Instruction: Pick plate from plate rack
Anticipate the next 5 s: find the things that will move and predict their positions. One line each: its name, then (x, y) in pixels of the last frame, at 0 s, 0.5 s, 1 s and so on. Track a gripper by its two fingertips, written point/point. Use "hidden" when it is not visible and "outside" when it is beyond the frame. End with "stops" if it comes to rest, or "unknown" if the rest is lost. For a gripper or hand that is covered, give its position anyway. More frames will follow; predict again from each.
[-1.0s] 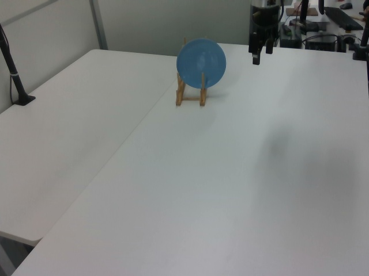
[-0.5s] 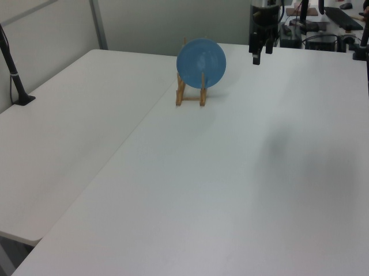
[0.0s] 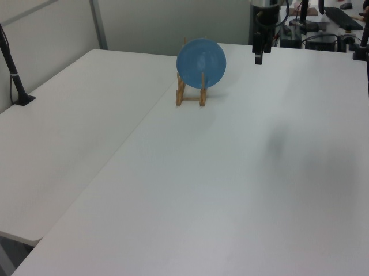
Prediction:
blue plate: (201, 63) (201, 63) (201, 63) (201, 63) (201, 63) (201, 63) (201, 63) (200, 63) (199, 58) (194, 37) (189, 49)
gripper: (267, 53)/(259, 64) (260, 40)/(253, 51) (243, 24)/(237, 37) (223, 26)/(217, 40) (220, 28)/(214, 41) (218, 32)/(212, 44) (215, 40)/(210, 49) (213, 42)/(211, 45) (213, 38)/(212, 40) (209, 17)/(208, 18) (204, 19)/(203, 19)

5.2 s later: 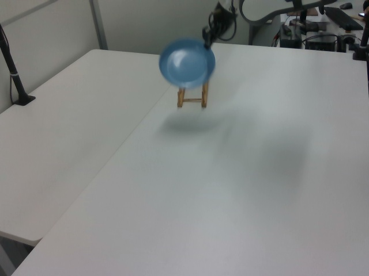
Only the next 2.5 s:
blue plate: (187, 63) (236, 105) (266, 123) (270, 127) stops
gripper: (208, 47)/(206, 48) (245, 86)/(244, 86) (266, 103)/(266, 104) (270, 112)/(270, 113) (270, 107)/(271, 112) (274, 67)/(270, 79)

